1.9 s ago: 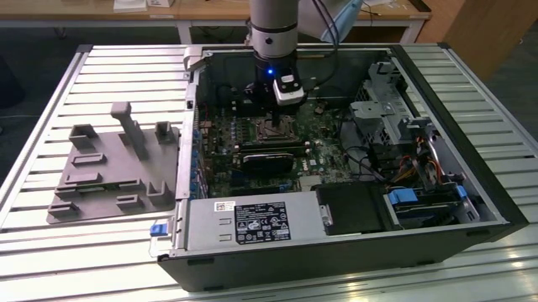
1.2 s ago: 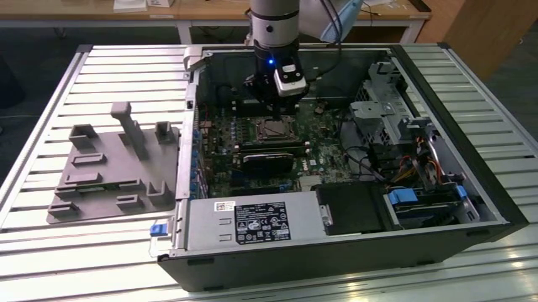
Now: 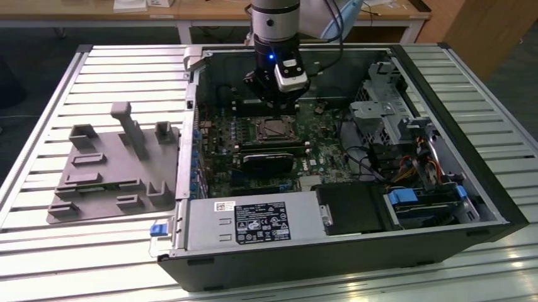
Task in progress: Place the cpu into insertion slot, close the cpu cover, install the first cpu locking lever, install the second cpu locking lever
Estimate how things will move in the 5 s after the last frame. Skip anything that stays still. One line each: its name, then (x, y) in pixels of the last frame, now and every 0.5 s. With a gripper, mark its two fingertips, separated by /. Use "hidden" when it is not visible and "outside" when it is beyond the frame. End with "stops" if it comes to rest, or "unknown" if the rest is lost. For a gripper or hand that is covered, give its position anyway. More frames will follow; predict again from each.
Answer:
gripper: (277, 119)/(277, 119) (277, 119)/(277, 119) (278, 121)/(278, 121) (279, 125)/(278, 125) (279, 129)/(279, 129) (280, 132)/(280, 132) (278, 132)/(278, 132) (277, 133)/(277, 133) stops

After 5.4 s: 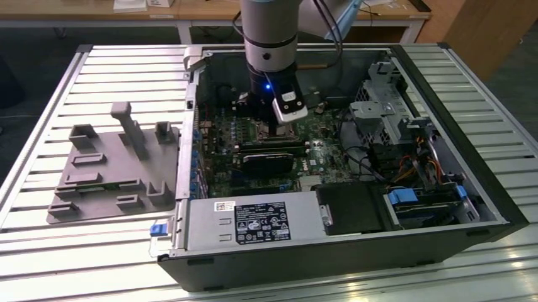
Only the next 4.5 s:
gripper: (273, 136)/(273, 136) (272, 138)/(272, 138) (271, 140)/(271, 140) (270, 140)/(270, 140) (269, 140)/(268, 140) (267, 141)/(267, 141) (265, 142)/(265, 142) (264, 142)/(263, 142) stops

